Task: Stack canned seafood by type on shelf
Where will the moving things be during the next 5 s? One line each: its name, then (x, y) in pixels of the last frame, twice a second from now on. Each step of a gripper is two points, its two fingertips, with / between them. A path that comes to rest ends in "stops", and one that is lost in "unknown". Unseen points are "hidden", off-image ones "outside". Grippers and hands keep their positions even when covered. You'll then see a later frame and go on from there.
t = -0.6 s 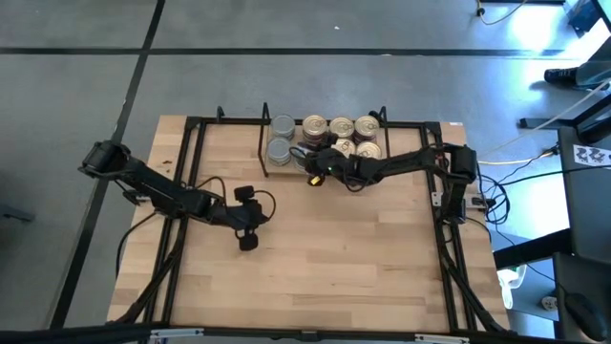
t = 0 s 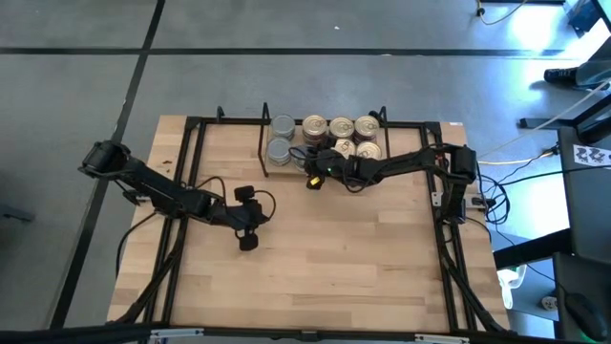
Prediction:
robot's left gripper: (269, 219)/(269, 219) (269, 219)/(269, 219) (269, 219)/(269, 220) (269, 219)/(269, 220) (269, 219)/(269, 220) (269, 219)/(269, 220) (272, 219)/(273, 220) (280, 220)/(280, 220) (281, 218)/(281, 218) (279, 214)/(279, 214) (258, 200)/(258, 200)
robot's right gripper: (303, 160)/(308, 147) (303, 161)/(309, 147) (306, 163)/(311, 148) (305, 164)/(312, 151) (304, 164)/(311, 148) (304, 166)/(312, 147) (320, 220)/(323, 199) (342, 235)/(342, 226) (363, 222)/(362, 220) (374, 207)/(374, 206) (375, 205)/(375, 204)

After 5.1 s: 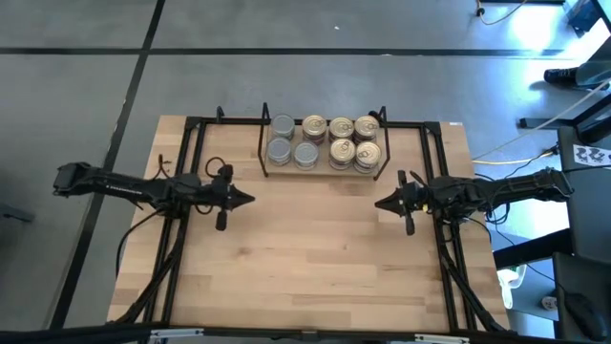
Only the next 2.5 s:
robot's left gripper: (256, 199)/(256, 199) (250, 196)/(250, 196) (242, 195)/(242, 195) stops

